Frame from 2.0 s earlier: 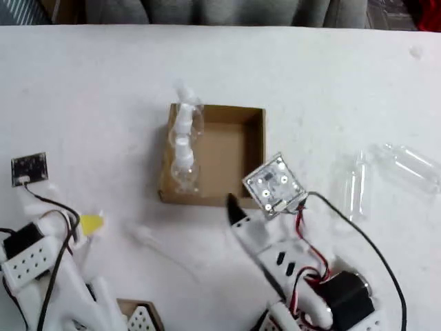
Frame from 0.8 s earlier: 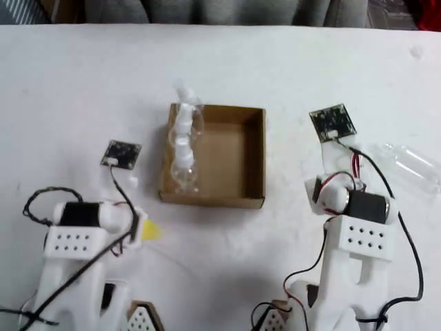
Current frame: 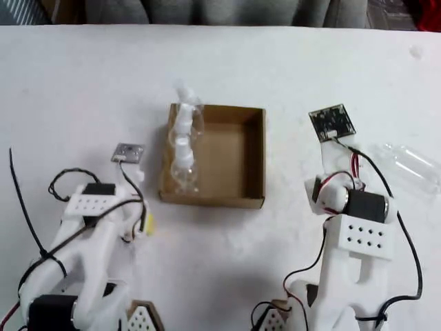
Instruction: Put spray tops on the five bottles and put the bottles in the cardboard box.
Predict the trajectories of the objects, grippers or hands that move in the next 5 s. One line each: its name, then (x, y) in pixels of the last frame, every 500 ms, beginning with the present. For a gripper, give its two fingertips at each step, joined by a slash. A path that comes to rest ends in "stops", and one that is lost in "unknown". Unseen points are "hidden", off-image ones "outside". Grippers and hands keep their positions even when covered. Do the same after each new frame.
white spray top with tube: (135, 243) (127, 232) (121, 224) (121, 224) (121, 224) (121, 224) (121, 224) hidden hidden hidden hidden
clear plastic bottle: (351, 188) (351, 188) (351, 188) (351, 188) (351, 188) (351, 188) (357, 178) (358, 179) (358, 181) (340, 174) (310, 164)
left gripper: (133, 228)/(151, 232) (127, 214)/(143, 219) (122, 203)/(137, 208) (122, 203)/(137, 208) (122, 202)/(137, 207) (122, 202)/(138, 207) (122, 202)/(143, 206) (120, 200)/(154, 203) (122, 202)/(147, 206) (106, 192)/(121, 194) (76, 174)/(90, 171)
right gripper: (332, 181)/(340, 178) (359, 181)/(373, 180) (375, 178)/(396, 179) (348, 162)/(380, 164) (341, 168)/(373, 171) (341, 169)/(370, 172) (345, 156)/(374, 161) (345, 161)/(376, 166) (344, 165)/(376, 170) (324, 162)/(355, 161) (292, 156)/(320, 145)

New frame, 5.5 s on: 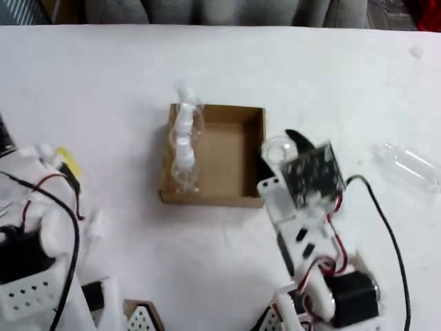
white spray top with tube: (56, 164) (36, 154) (37, 158) (52, 169) (57, 171) stops
clear plastic bottle: (280, 154) (295, 165) (290, 167) (289, 168) (288, 168) (288, 168) (288, 168) (287, 169) (308, 172) (327, 179) (346, 185)
left gripper: (45, 156)/(59, 148) (19, 145)/(35, 130) (23, 149)/(39, 136) (42, 161)/(57, 153) (50, 163)/(65, 156) stops
right gripper: (259, 150)/(286, 130) (258, 163)/(272, 148) (306, 172)/(322, 159) (323, 164)/(343, 151) (317, 165)/(319, 141) (296, 172)/(291, 146) (293, 181)/(284, 152) (291, 179)/(280, 152) (308, 185)/(309, 158) (323, 189)/(333, 166) (338, 192)/(356, 173)

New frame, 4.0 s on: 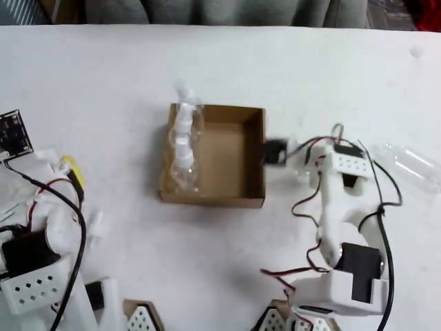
clear plastic bottle: (308, 172) (327, 179) (346, 185) (353, 186) (354, 188) hidden hidden hidden hidden hidden hidden
right gripper: (308, 185)/(309, 158) (323, 189)/(333, 166) (338, 192)/(356, 173) (342, 192)/(364, 174) (344, 186)/(371, 174) (365, 169)/(392, 165) (362, 187)/(390, 186) (355, 198)/(383, 193) (359, 204)/(388, 200) (358, 206)/(386, 203) (361, 199)/(388, 197)

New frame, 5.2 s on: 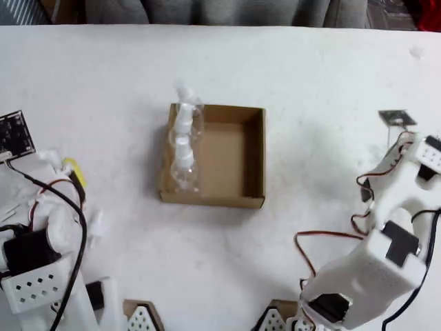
white spray top with tube: (59, 172) (46, 162) (33, 153) (34, 132) (36, 110) (59, 105) (87, 104) (103, 114) (117, 128) (122, 131) (126, 131)
clear plastic bottle: hidden hidden (258, 169) (233, 194) (208, 218) (202, 225) (201, 227) (198, 226) stops
left gripper: (52, 165)/(66, 158) (33, 155)/(49, 143) (15, 146)/(32, 129) (15, 126)/(35, 107) (14, 106)/(37, 84) (37, 98)/(59, 78) (65, 94)/(87, 76) (81, 103)/(103, 86) (93, 115)/(115, 100) (99, 117)/(122, 103) (104, 117)/(126, 103)
right gripper: (364, 194)/(391, 193) (304, 186)/(330, 172) (243, 178)/(269, 152) (215, 201)/(236, 174) (187, 224)/(203, 197) (180, 230)/(195, 203) (179, 233)/(193, 206) (176, 231)/(190, 205) (174, 229)/(187, 204) stops

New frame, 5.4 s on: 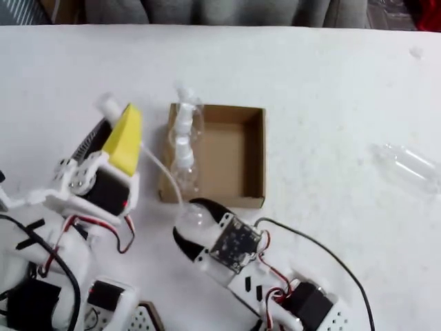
white spray top with tube: (130, 132) (148, 145) (166, 157) (185, 173) (192, 183) (196, 191) (228, 172) (266, 141) (260, 92) (222, 66) (231, 105)
clear plastic bottle: (196, 223) (200, 219) (203, 215) (205, 214) (208, 212) (210, 209) (236, 193) (266, 165) (256, 121) (222, 104) (232, 141)
left gripper: (107, 117)/(130, 103) (128, 130)/(152, 120) (148, 142)/(173, 137) (170, 162)/(196, 159) (179, 174)/(214, 178) (184, 184)/(231, 196) (171, 188)/(223, 211) (166, 187)/(208, 210) (203, 191)/(220, 202) (243, 200)/(251, 211) (236, 198)/(246, 212)
right gripper: (174, 226)/(189, 201) (177, 221)/(193, 197) (180, 216)/(196, 193) (182, 216)/(199, 192) (184, 213)/(202, 189) (188, 210)/(205, 186) (213, 186)/(239, 168) (238, 154)/(277, 137) (223, 111)/(271, 92) (191, 97)/(235, 80) (203, 137)/(245, 118)

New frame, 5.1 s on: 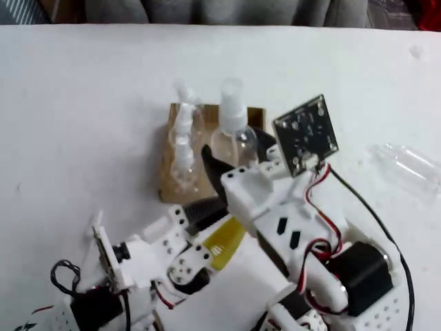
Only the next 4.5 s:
white spray top with tube: (233, 112) (245, 127) (243, 130) (255, 153) (285, 148) (281, 135) (267, 122) (253, 108) (252, 94) (249, 94)
clear plastic bottle: (234, 148) (241, 157) (232, 153) (241, 168) (267, 161) (265, 148) (256, 136) (246, 123) (246, 112) (243, 113)
left gripper: (234, 198)/(245, 212) (239, 203)/(250, 218) (243, 205)/(254, 225) (246, 213)/(256, 231) (222, 195)/(228, 201) (186, 191)/(191, 194) (148, 192)/(155, 194) (110, 193)/(118, 194) stops
right gripper: (205, 145)/(247, 126) (211, 153)/(256, 136) (201, 147)/(252, 134) (211, 160)/(263, 149) (238, 149)/(289, 145) (240, 137)/(285, 135) (233, 126)/(272, 124) (227, 116)/(259, 113) (229, 105)/(260, 103) (227, 104)/(258, 102)

